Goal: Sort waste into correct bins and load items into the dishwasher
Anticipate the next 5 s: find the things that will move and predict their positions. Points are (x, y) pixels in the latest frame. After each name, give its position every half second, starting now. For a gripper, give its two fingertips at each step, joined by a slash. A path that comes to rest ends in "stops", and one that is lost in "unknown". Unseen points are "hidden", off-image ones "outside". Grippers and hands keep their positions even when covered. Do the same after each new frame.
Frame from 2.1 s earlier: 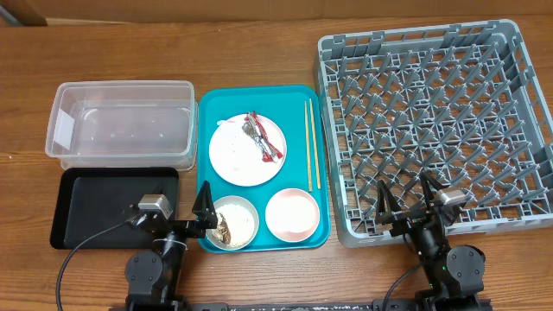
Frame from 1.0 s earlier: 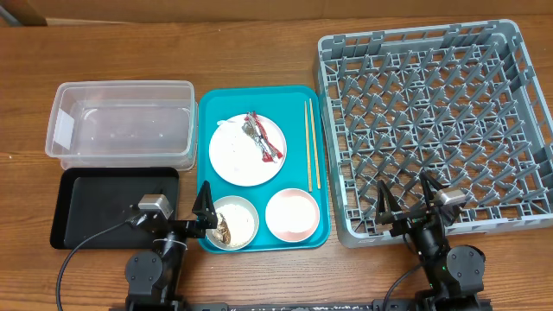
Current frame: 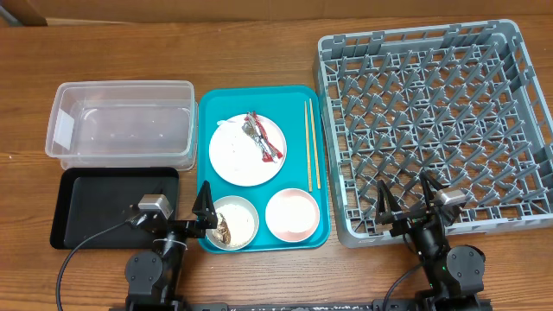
white cup: (294, 213) (294, 213) (294, 213) (294, 213) (294, 213) (294, 213) (290, 197) (281, 168) (253, 111) (284, 119) (327, 108)
robot's left gripper: (165, 184)/(206, 183) (163, 182)/(205, 182) (173, 174)/(215, 184) (170, 141)/(217, 143) (234, 155)/(268, 154) (261, 195)/(290, 202) (283, 207)/(283, 207) (260, 163)/(260, 163) (232, 119)/(232, 119) (263, 128)/(263, 128) (267, 136)/(268, 123)
robot's right gripper: (381, 181)/(421, 172) (387, 178)/(428, 172) (383, 182)/(424, 168) (396, 150)/(444, 144) (372, 129)/(414, 124) (368, 124)/(408, 122) (365, 123)/(402, 126) (364, 123)/(401, 126) (325, 120)/(349, 112) (293, 137)/(302, 118) (294, 140)/(297, 125)

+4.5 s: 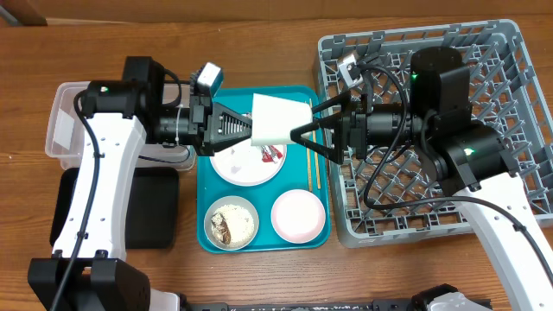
white cup: (281, 120) (324, 109) (361, 120) (371, 170) (364, 182) (361, 186) stops
grey bowl: (232, 223) (232, 223) (232, 223) (232, 223) (232, 223) (232, 223) (232, 223) (232, 223) (232, 223) (230, 222) (222, 206)
white rice: (235, 223) (235, 223) (235, 223) (235, 223) (235, 223) (235, 223) (235, 223) (235, 223) (235, 223) (233, 223) (226, 208)
brown food scrap: (221, 228) (221, 228) (221, 228) (221, 228) (221, 228) (221, 228) (221, 228) (221, 228) (221, 228) (220, 228) (215, 213)
robot's left gripper: (261, 127)/(261, 127) (268, 134)/(268, 123) (248, 150)/(268, 137) (246, 146)/(268, 134) (240, 153)/(264, 141) (245, 166)/(274, 161) (240, 185)/(271, 186) (248, 224)/(266, 226) (251, 224)/(261, 225) (253, 225)/(255, 225) (250, 210)/(250, 210)
robot's right gripper: (293, 136)/(304, 118) (292, 141)/(294, 126) (381, 132)/(400, 140) (370, 171)/(397, 179) (355, 169)/(392, 179) (368, 154)/(384, 159) (363, 135)/(396, 149) (382, 120)/(416, 140) stops

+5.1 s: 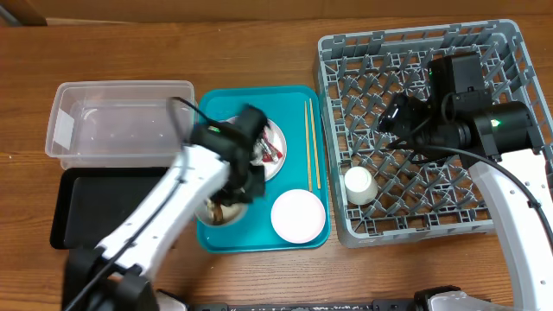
grey bowl: (220, 202) (195, 194) (169, 186) (157, 183) (155, 178) (189, 187) (232, 200) (253, 204) (225, 204) (230, 214) (233, 214)
white rice: (225, 205) (194, 205) (163, 205) (147, 220) (144, 219) (143, 216) stops
brown food scrap: (213, 209) (186, 206) (158, 202) (119, 223) (110, 227) stops
robot's left gripper: (246, 197)/(246, 197) (178, 169)/(178, 169) (166, 174)/(166, 174) (152, 174)/(152, 174) (150, 171)/(150, 171) (149, 170)/(149, 170) (209, 177)/(209, 177) (268, 198)/(268, 198) (251, 205)/(251, 205) (248, 215)/(255, 215) (231, 159)/(268, 159)

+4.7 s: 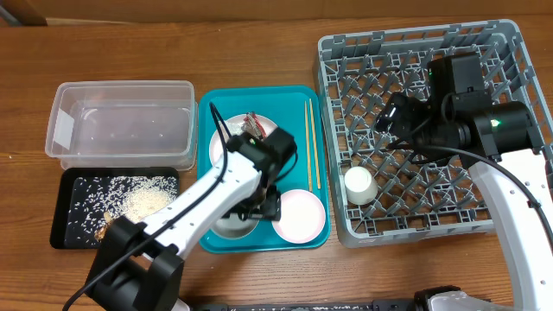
crumpled white napkin: (236, 144) (236, 147) (236, 149) (195, 131) (163, 124) (161, 129) stops
red and silver wrapper: (262, 137) (261, 138) (260, 138) (260, 138) (260, 138) (262, 139) (257, 150) (160, 111) (180, 124) stops
robot's left gripper: (229, 215)/(265, 217) (219, 150)/(251, 150) (237, 162)/(238, 162) (189, 110)/(190, 110) (160, 116)/(191, 108) (253, 137)/(283, 138) (255, 150)/(255, 150) (147, 105)/(159, 99) (145, 126)/(188, 107) (186, 125)/(238, 121) (182, 49)/(237, 61)

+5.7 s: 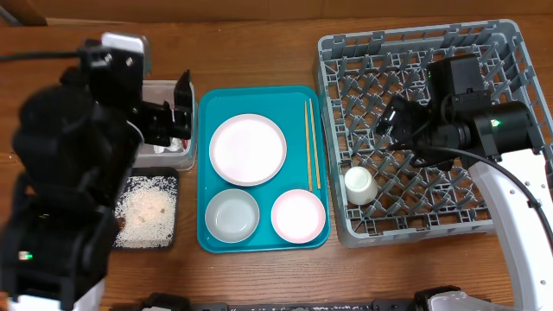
robot's left gripper: (118, 63)/(188, 76) (145, 120)/(203, 131) (157, 167)/(209, 176) (169, 176)/(216, 185) (172, 180)/(218, 189) stops
robot's right gripper: (380, 123)/(422, 148) (380, 123)/(422, 148) (380, 123)/(422, 147) (380, 123)/(422, 148) (380, 123)/(422, 148) (347, 126)/(387, 146) (277, 217)/(312, 206) (285, 206)/(303, 193) (289, 205)/(307, 189) (278, 221)/(294, 210) (253, 201)/(271, 193)

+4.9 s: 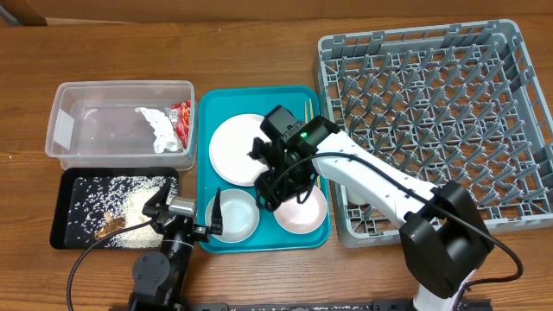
grey bowl: (232, 215) (231, 212) (242, 185) (283, 143) (344, 123) (405, 103) (434, 94) (415, 100) (397, 105) stops
robot's right gripper: (260, 206)/(276, 198) (247, 206)/(260, 202) (261, 198)/(261, 198) (358, 99)/(358, 99) (451, 79)/(452, 79) (457, 95)/(458, 95) (441, 110)/(442, 110) (416, 122)/(417, 122) (375, 119)/(395, 122) (331, 136)/(354, 139) (299, 190)/(318, 179)

